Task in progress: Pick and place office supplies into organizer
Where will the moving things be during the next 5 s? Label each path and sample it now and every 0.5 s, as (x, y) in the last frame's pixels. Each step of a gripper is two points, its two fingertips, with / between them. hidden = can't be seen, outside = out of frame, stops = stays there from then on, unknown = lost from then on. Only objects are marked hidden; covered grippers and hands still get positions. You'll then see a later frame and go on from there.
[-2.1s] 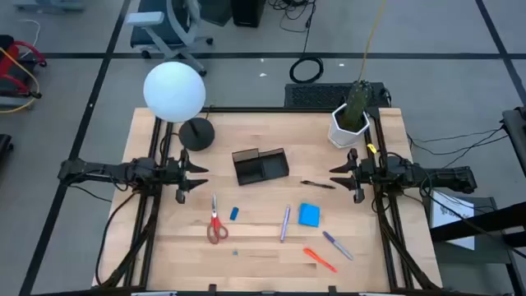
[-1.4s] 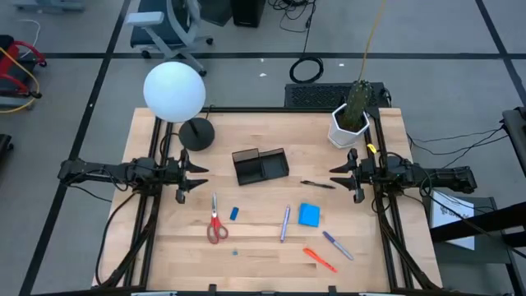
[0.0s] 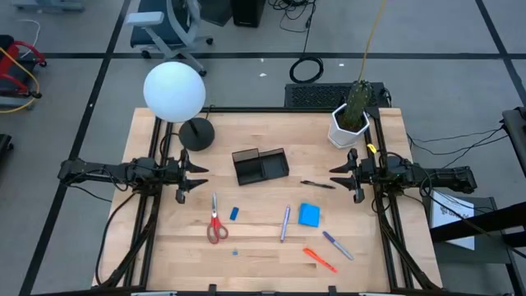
robot's left gripper: (209, 172)/(208, 181) (209, 172)/(208, 181) (209, 172)/(208, 181) (209, 172)/(208, 181) (209, 172)/(208, 181) (209, 172)/(208, 181) (209, 172)/(208, 181) (209, 170)/(208, 180) (203, 163)/(199, 169) (194, 152)/(189, 155) (187, 145)/(179, 146)
robot's right gripper: (330, 179)/(330, 173) (330, 179)/(330, 173) (330, 179)/(330, 173) (330, 179)/(330, 173) (330, 179)/(330, 173) (337, 171)/(335, 166) (357, 161)/(353, 156) (364, 150)/(359, 146) (369, 134)/(366, 131) (379, 128)/(375, 124) (381, 119)/(377, 114)

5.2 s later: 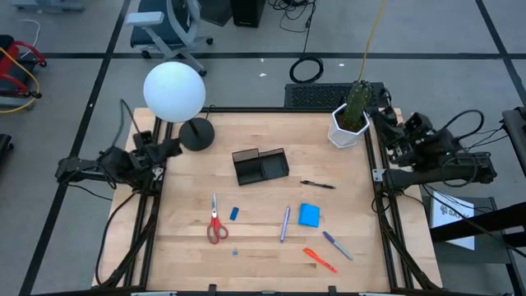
black pen: (317, 184) (317, 184) (317, 184) (317, 184) (317, 184) (317, 184) (317, 184) (317, 184) (317, 184) (316, 183) (300, 176)
robot's left gripper: (181, 137)/(173, 139) (186, 122)/(180, 126) (180, 107)/(175, 113) (191, 110)/(188, 116) (192, 111)/(189, 117) (192, 110)/(189, 116) (192, 109)/(189, 115) (192, 110)/(189, 116) (192, 109)/(189, 115) stops
robot's right gripper: (376, 114)/(374, 109) (354, 114)/(355, 108) (329, 138)/(331, 132) (321, 154)/(323, 148) (314, 171)/(315, 165) (315, 180)/(316, 174) (313, 184)/(314, 178) (310, 187)/(310, 182) (310, 185)/(310, 184) (309, 180)/(309, 179) (300, 169)/(300, 169)

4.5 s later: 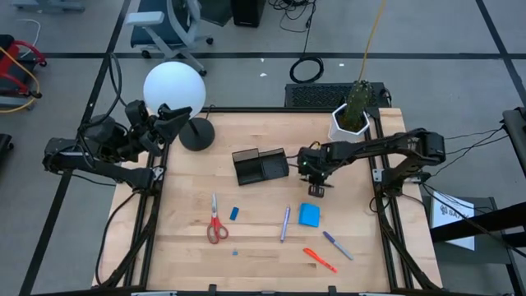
black pen: (316, 183) (300, 176) (275, 186) stops
robot's right gripper: (309, 180)/(309, 179) (300, 169)/(300, 169) (288, 160)/(288, 160) (285, 181)/(285, 178) (274, 187)/(275, 181) (279, 185)/(281, 180) (279, 184)/(284, 180) (271, 184)/(276, 181) (274, 183)/(280, 181) (274, 188)/(279, 185) (275, 187)/(278, 185)

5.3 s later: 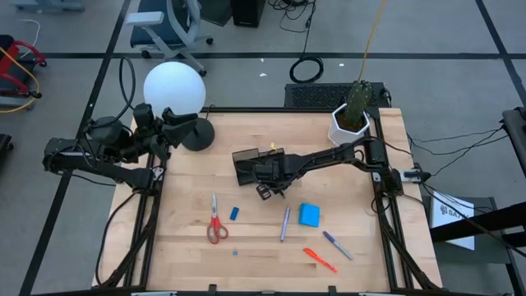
black pen: (276, 185) (277, 182) (274, 168) (259, 147) (245, 136) (247, 139) (252, 142) (253, 139) (249, 142) (247, 151) (247, 163)
robot's right gripper: (276, 187)/(277, 187) (277, 184)/(278, 183) (277, 171)/(278, 171) (260, 150)/(261, 149) (245, 138)/(245, 137) (242, 139)/(242, 139) (251, 145)/(252, 144) (251, 140)/(251, 139) (246, 143)/(247, 142) (247, 149)/(247, 145) (247, 148)/(248, 143)

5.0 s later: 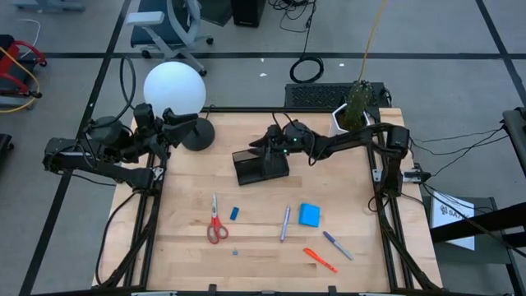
robot's right gripper: (247, 148)/(248, 143) (258, 155)/(259, 150) (289, 175)/(290, 170) (303, 191)/(305, 189) (320, 211)/(323, 209) (327, 225)/(332, 222) (334, 241)/(342, 234) (336, 250)/(343, 244) (331, 244)/(338, 238) (332, 247)/(337, 241) (333, 244)/(334, 243)

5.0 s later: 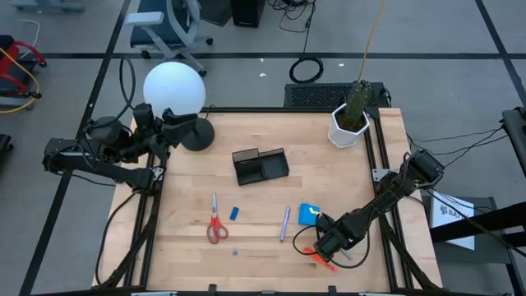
grey pen with blue cap: (338, 246) (336, 245) (328, 239) (292, 215) (263, 173) (258, 151) (251, 144) (250, 147) (251, 148) (250, 153) (249, 160)
robot's right gripper: (333, 244)/(334, 243) (333, 242)/(334, 241) (323, 238)/(323, 237) (285, 214)/(286, 212) (261, 170)/(261, 169) (257, 140)/(257, 139) (249, 139)/(249, 138) stops

